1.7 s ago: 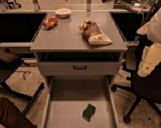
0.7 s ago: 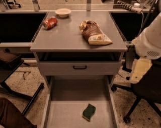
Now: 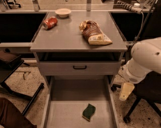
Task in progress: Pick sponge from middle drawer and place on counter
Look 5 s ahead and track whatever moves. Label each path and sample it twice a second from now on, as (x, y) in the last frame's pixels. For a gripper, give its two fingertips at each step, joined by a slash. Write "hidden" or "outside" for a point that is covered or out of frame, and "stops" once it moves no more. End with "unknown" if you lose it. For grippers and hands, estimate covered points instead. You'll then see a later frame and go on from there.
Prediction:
robot gripper: (122, 99)/(124, 67) (121, 105)/(123, 73) (119, 109)/(122, 79) (113, 114)/(116, 87) (111, 118)/(113, 92) (108, 123)/(110, 97) (105, 127)/(106, 102) (101, 127)/(101, 104) (96, 127)/(96, 104) (92, 127)/(93, 103) (89, 126)/(89, 102)

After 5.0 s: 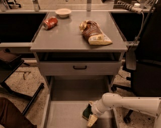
green and yellow sponge: (89, 112) (89, 112) (89, 112) (89, 112) (89, 112) (89, 112) (89, 112) (89, 113) (89, 114) (92, 109) (97, 97)
robot gripper: (89, 126)/(89, 102) (88, 124)/(89, 100) (88, 121)/(89, 98) (88, 120)/(90, 97) (90, 121)/(91, 98) (91, 123)/(91, 100) (88, 125)/(88, 101) (86, 125)/(85, 103) (85, 121)/(85, 104) (88, 115)/(87, 100) (92, 104)/(91, 89)

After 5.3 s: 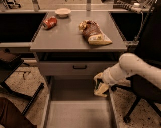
green and yellow sponge: (101, 88) (102, 83) (105, 75) (107, 54) (90, 35) (86, 32) (81, 29) (74, 32) (64, 36) (64, 33) (64, 37)
robot gripper: (96, 94)/(94, 79) (97, 90)/(94, 74) (100, 83)/(96, 66) (103, 63)/(96, 42) (87, 47)/(74, 23) (83, 45)/(70, 21) (79, 41)/(67, 18) (73, 41)/(62, 24) (64, 43)/(54, 30) (63, 41)/(54, 27) (63, 44)/(54, 31)

